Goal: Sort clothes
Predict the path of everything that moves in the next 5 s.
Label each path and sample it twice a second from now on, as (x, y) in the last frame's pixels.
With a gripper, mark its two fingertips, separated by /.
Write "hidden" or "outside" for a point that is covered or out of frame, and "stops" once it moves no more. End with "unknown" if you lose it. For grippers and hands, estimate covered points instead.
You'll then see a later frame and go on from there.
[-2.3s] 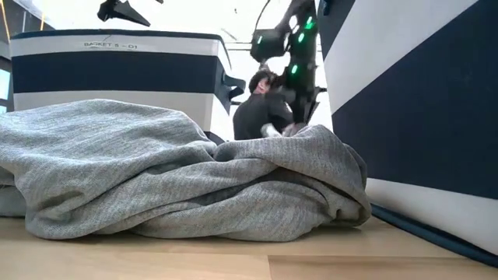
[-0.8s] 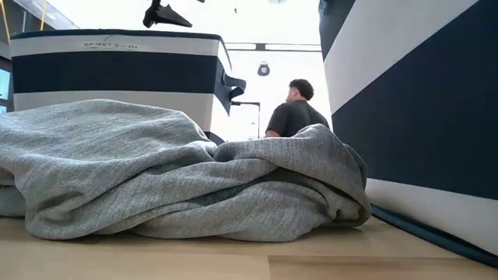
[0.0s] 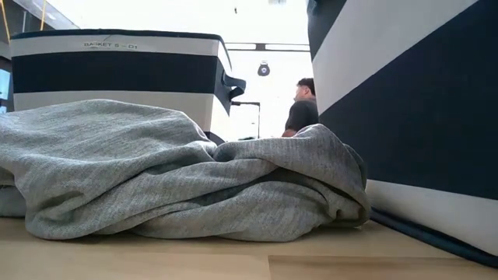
grey garment: (175, 173) (184, 177) (193, 180) hidden hidden hidden hidden hidden hidden hidden hidden
robot's left gripper: outside (126, 11)/outside (133, 150)/(129, 149) (142, 170)/(143, 169) outside outside outside outside outside outside outside
robot's right gripper: outside outside outside outside outside outside outside outside outside/(466, 24) outside outside

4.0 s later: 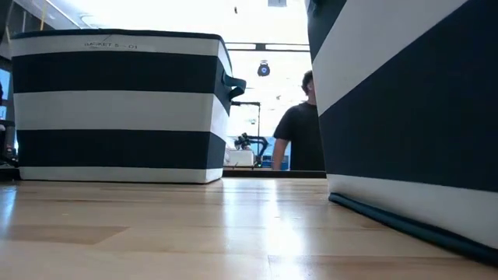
striped fabric basket: (411, 121) (411, 121) (411, 121) (411, 121) (391, 114) (372, 108) (360, 103) (356, 102) (353, 104) (346, 102) (335, 98)
robot's right gripper: outside/(466, 24) outside outside outside outside outside (359, 34)/(358, 34) (342, 13)/(342, 13) outside outside outside

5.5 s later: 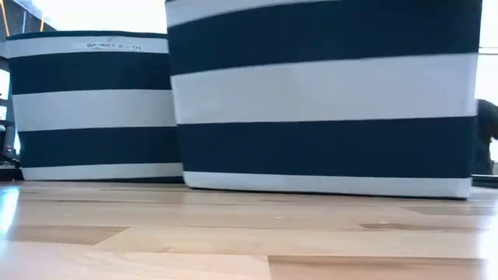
striped fabric basket: (325, 93) (344, 93) (352, 93) (352, 93) (352, 94) (360, 111) (366, 117) stops
labelled striped fabric basket: (121, 106) (123, 107) (124, 108) (124, 108) (124, 108) (124, 108) (124, 108) (129, 110) (134, 112) stops
robot's left gripper: outside outside outside outside outside outside outside outside (103, 80)/(100, 81) (87, 28)/(82, 13) outside
robot's right gripper: outside outside outside outside (364, 59)/(359, 63) (360, 79)/(359, 79) (384, 100)/(381, 100) (364, 42)/(362, 45) outside outside outside

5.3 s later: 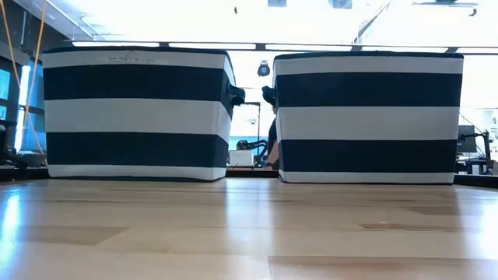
robot's left gripper: outside outside outside outside outside outside (114, 45)/(114, 45) (129, 90)/(129, 90) (130, 100)/(130, 100) (122, 58)/(122, 57) (111, 53)/(111, 53)
robot's right gripper: outside outside outside (420, 39)/(420, 39) (398, 79)/(398, 79) stops

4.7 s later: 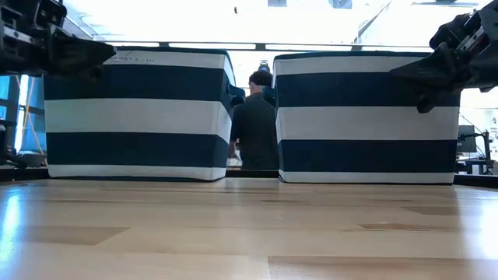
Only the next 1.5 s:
robot's left gripper: (117, 52)/(117, 52) (111, 53)/(111, 53) (107, 59)/(107, 59) (107, 59)/(107, 59)

